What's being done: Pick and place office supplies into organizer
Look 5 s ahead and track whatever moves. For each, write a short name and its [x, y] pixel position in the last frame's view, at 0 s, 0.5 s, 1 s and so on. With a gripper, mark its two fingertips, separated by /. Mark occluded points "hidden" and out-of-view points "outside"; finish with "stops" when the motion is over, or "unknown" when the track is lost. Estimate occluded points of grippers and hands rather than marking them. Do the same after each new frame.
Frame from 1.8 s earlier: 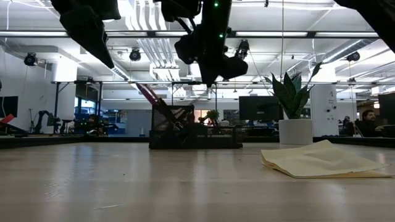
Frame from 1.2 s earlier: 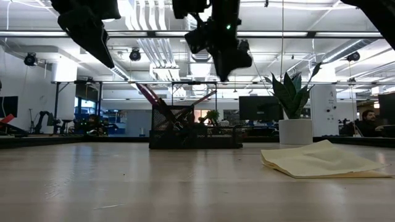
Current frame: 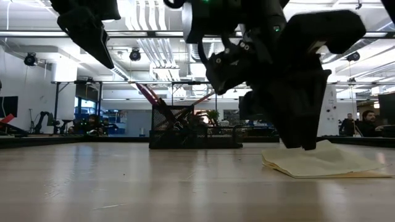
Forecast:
yellow sticky notes: [322, 161] [321, 163] [285, 160] [263, 157] [251, 155] [238, 152] [237, 154] [236, 155] [218, 137] [215, 127] [217, 119]
robot's left gripper: [114, 64]/[112, 64] [113, 66]/[111, 66] [110, 72]/[108, 72] [111, 71]/[110, 71] [112, 71]/[111, 71] [115, 72]/[114, 72] stops
robot's right gripper: [312, 148]/[301, 152] [296, 175]/[287, 176] [285, 176]/[285, 176] [224, 105]/[224, 105] [246, 111]/[246, 112] [242, 132]/[240, 137] [253, 148]/[249, 152] [252, 157]/[250, 158] [233, 133]/[233, 133] [226, 102]/[226, 102] [215, 97]/[215, 97]

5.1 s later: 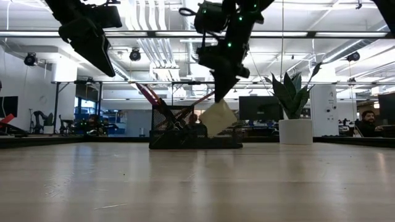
yellow sticky notes: [218, 118] [218, 126] [217, 134] [217, 141] stops
robot's left gripper: [115, 72]/[114, 72] [115, 73]/[114, 73] [115, 73]/[114, 73] [115, 73]/[114, 73] [117, 60]/[116, 57] [106, 34]/[103, 27] [92, 26]/[89, 17] [84, 0]/outside outside outside [84, 0]/outside
robot's right gripper: [217, 101]/[217, 101] [214, 121]/[215, 121] [215, 119]/[216, 119] [214, 118]/[218, 114] [190, 89]/[195, 90] [214, 64]/[219, 67] [264, 59]/[267, 61] outside/[268, 6] outside/[295, 10] outside/[301, 11] [304, 23]/[298, 36]

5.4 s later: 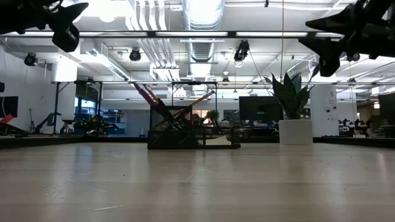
robot's left gripper: [87, 6]/outside [85, 42]/[76, 33] [84, 48]/[75, 40] [88, 51]/[80, 43] stops
robot's right gripper: [304, 26]/[298, 39] [330, 3]/[317, 20] [335, 14]/[321, 31] [335, 14]/[321, 31] [335, 14]/[321, 31] [338, 12]/[323, 29] [326, 20]/[315, 36] stops

